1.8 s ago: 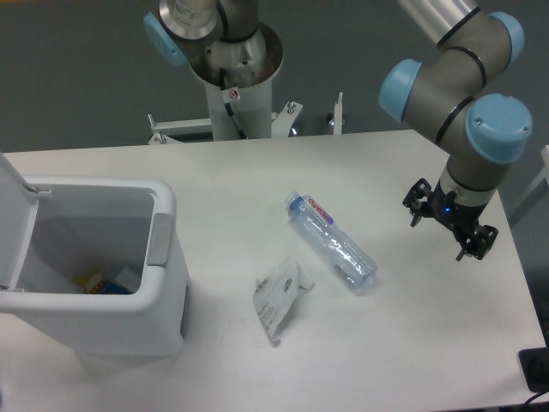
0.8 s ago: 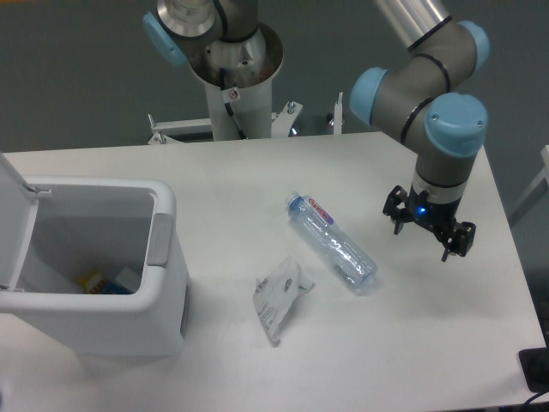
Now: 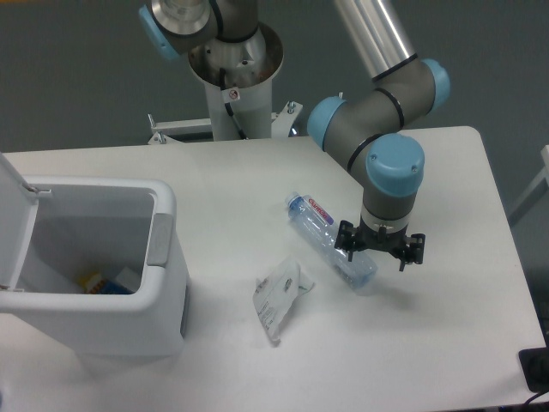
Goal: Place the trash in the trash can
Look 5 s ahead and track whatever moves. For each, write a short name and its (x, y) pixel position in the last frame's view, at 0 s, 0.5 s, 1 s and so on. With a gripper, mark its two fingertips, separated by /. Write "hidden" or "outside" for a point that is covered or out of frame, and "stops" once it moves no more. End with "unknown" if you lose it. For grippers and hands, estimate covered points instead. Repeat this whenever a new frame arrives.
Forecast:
clear plastic bottle: (332, 244) (332, 244) (334, 239) (350, 249) (367, 256) (376, 264) (356, 275) (310, 283) (260, 280) (169, 278) (73, 277)
gripper: (400, 266)/(353, 256) (382, 263)/(336, 262) (369, 255)/(325, 255) (367, 261)/(338, 262) (375, 268)/(353, 268) (396, 283)/(370, 284) (384, 290)/(354, 290) (346, 297)/(314, 294) (288, 289)/(248, 275) (182, 292)/(139, 272) (83, 298)/(43, 273)

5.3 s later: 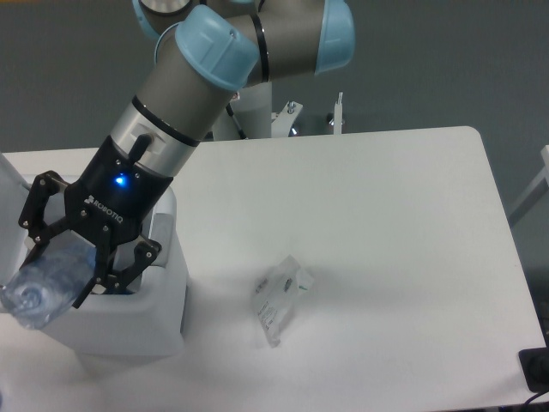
clear plastic bottle: (58, 276) (131, 255) stops
gripper: (78, 302)/(30, 270) (101, 303)/(35, 259) (235, 296)/(168, 265) (302, 297)/(243, 273) (328, 299)/(274, 285) (326, 291)/(276, 281) (314, 295)/(278, 286) (303, 291)/(282, 286) (297, 291)/(297, 291) (280, 282)/(280, 282) (282, 275)/(282, 275)

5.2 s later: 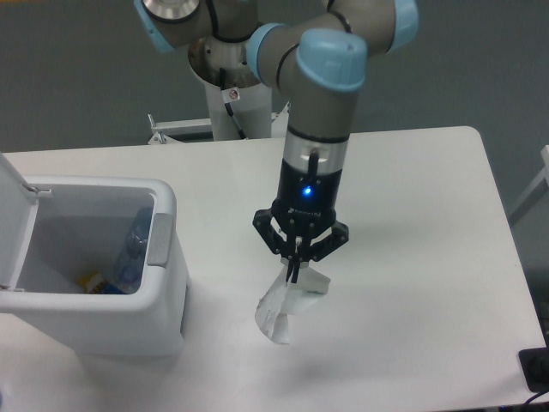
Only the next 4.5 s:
crumpled white wrapper: (290, 301) (272, 302) (215, 286) (141, 262) (99, 257) (103, 267) (107, 277) (110, 284) stops
gripper: (292, 277)/(292, 277) (289, 279)/(289, 279) (231, 250)/(231, 250) (145, 229)/(145, 229) (126, 232)/(69, 193) (185, 236)/(122, 202) (321, 232)/(256, 214) (405, 254)/(347, 239) (454, 268)/(400, 251) (464, 256)/(416, 233)

